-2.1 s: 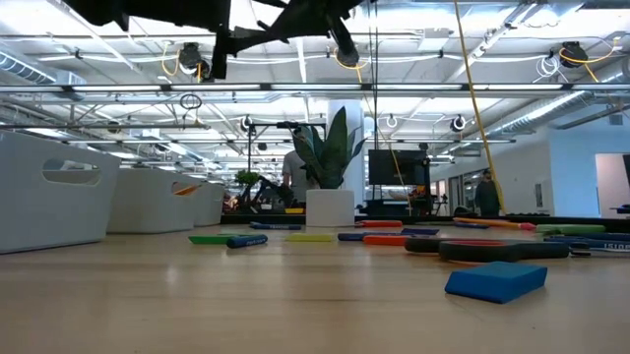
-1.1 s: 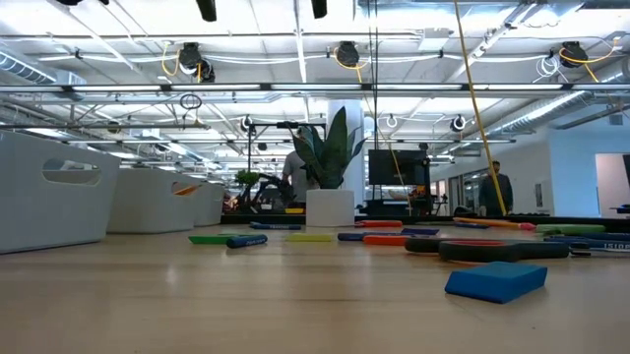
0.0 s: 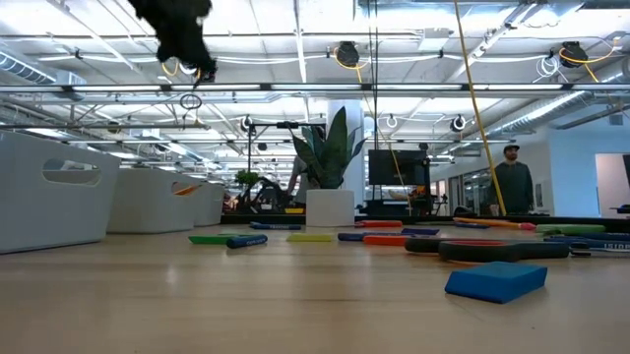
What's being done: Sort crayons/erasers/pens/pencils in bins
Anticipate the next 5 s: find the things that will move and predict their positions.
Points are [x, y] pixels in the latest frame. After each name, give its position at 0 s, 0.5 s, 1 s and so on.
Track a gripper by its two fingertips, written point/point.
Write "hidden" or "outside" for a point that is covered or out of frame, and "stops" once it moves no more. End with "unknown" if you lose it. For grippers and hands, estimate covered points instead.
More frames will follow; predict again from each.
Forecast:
dark blue pen: [203, 75] [173, 156] hidden hidden hidden hidden hidden hidden hidden hidden hidden
dark blue pen: [277, 226] [277, 226] [277, 226] [277, 226] [278, 228] [279, 230] [271, 233] [272, 193] [282, 30] hidden hidden
robot's left gripper: [214, 78]/[215, 77] [176, 172]/[177, 172] [163, 181]/[170, 183] [162, 101]/[174, 91] [167, 53]/[172, 31] [171, 56]/[171, 30] [157, 72]/[154, 50] [152, 81]/[153, 61] outside outside outside
robot's right gripper: outside outside/[328, 13] [273, 124]/[285, 128] [279, 210]/[287, 207] [298, 226]/[298, 225] [310, 245]/[311, 244] [330, 259]/[331, 257] [316, 228]/[316, 228] outside outside outside

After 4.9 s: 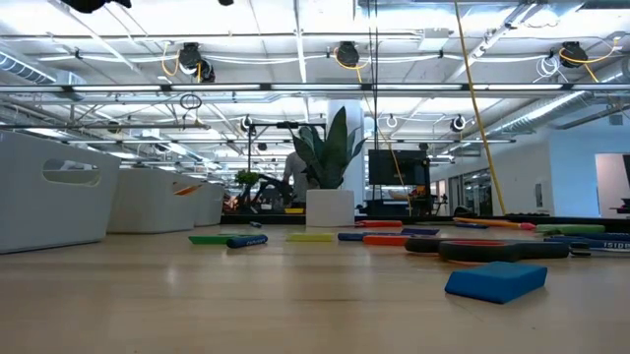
dark blue pen: hidden hidden hidden hidden [192, 70] [169, 161] hidden hidden hidden hidden hidden
robot's left gripper: outside outside outside outside [198, 72]/[198, 72] [169, 166]/[170, 166] [158, 202]/[159, 203] [163, 181]/[173, 182] [195, 91]/[199, 77] [189, 54]/[181, 30] [210, 32]/[201, 0]
robot's right gripper: outside outside outside outside outside outside/[295, 1] outside/[294, 22] [245, 53]/[264, 71] [315, 138]/[327, 142] [388, 216]/[398, 212] [409, 247]/[412, 242]

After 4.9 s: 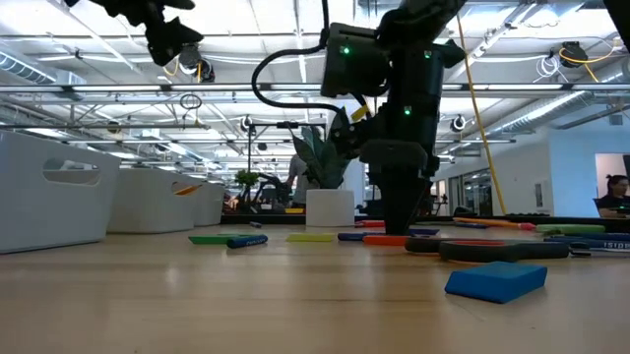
dark blue pen: [390, 234] [397, 233] hidden hidden hidden hidden [202, 65] hidden hidden hidden hidden
robot's left gripper: [201, 38]/[192, 7] [230, 5]/outside [225, 74]/[227, 41] [260, 4]/outside outside outside [239, 17]/[239, 14] [197, 120]/[198, 119] [171, 188]/[173, 188] [166, 187]/[182, 185] [175, 145]/[192, 140]
robot's right gripper: [402, 239]/[407, 234] [422, 255]/[422, 253] [359, 132]/[359, 132] outside outside outside outside outside/[344, 11] [331, 65]/[338, 77] [249, 148]/[265, 150] [255, 200]/[270, 198]

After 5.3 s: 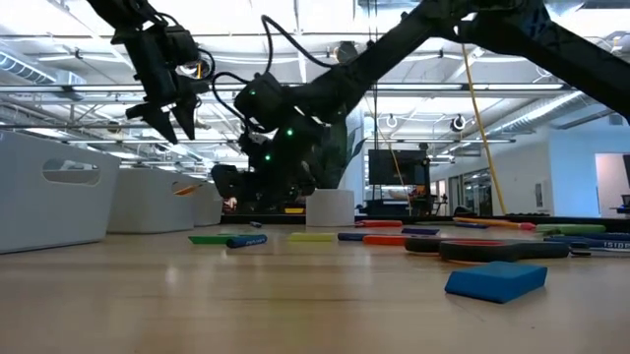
dark blue pen: [256, 224] [256, 224] [257, 223] [258, 224] [272, 222] [293, 188] [335, 29] hidden hidden hidden [207, 100]
robot's left gripper: [178, 144]/[193, 139] [176, 144]/[192, 140] [174, 145]/[189, 141] [176, 145]/[191, 141] [177, 116]/[191, 111] [182, 101]/[186, 88] [254, 23]/outside outside outside outside [199, 123]/[199, 123]
robot's right gripper: [252, 203]/[265, 202] [256, 201]/[272, 199] [255, 213]/[276, 212] [266, 223]/[273, 223] [264, 219]/[267, 218] [323, 203]/[324, 203] [329, 29]/[330, 31] outside outside outside [320, 9]/[332, 33]

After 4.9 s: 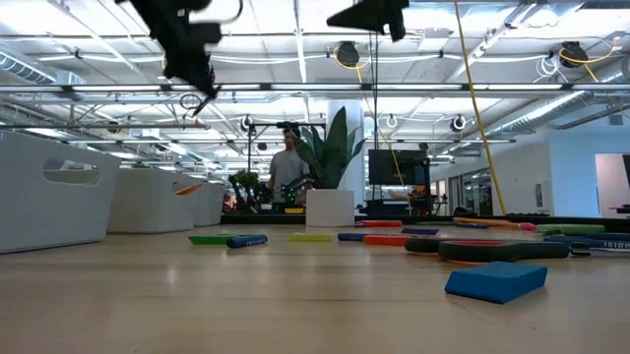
dark blue pen: [366, 237] [366, 237] [366, 237] [366, 237] [365, 237] hidden hidden hidden hidden [228, 81] [179, 164]
robot's left gripper: [214, 101]/[214, 101] [185, 174]/[186, 175] [176, 189]/[181, 191] [181, 139]/[192, 134] [219, 59]/[223, 46] outside outside outside outside [214, 106]/[214, 105] [170, 188]/[172, 188]
robot's right gripper: outside/[331, 19] [322, 63]/[328, 80] [347, 181]/[351, 185] [356, 237]/[358, 230] [369, 244]/[369, 244] [319, 68]/[320, 69] outside outside outside outside [320, 55]/[327, 72]

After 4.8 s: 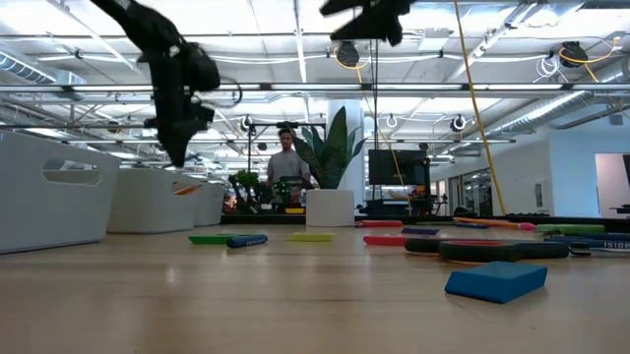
blue pen with white lettering: [247, 241] [247, 241] [247, 241] [254, 242] [265, 242] [288, 94] [307, 54] [320, 55] [312, 49] [310, 48] [303, 26]
robot's left gripper: [180, 167]/[181, 168] [167, 196]/[170, 197] [159, 168]/[169, 167] [178, 114]/[187, 108] [216, 74]/[222, 65] [230, 50]/[233, 29] [269, 47]/[273, 8] [298, 71]/[303, 35] [306, 69]/[310, 40] [308, 51]/[309, 42] [309, 41]/[310, 22]
robot's right gripper: [324, 13]/[334, 34] [309, 127]/[302, 137] [275, 209]/[259, 208] [273, 237]/[264, 234] [290, 256]/[289, 255] [287, 99]/[288, 99] [314, 36]/[315, 36] [321, 52]/[322, 52] [315, 47]/[315, 47] [311, 44]/[312, 45] [311, 42]/[311, 43]

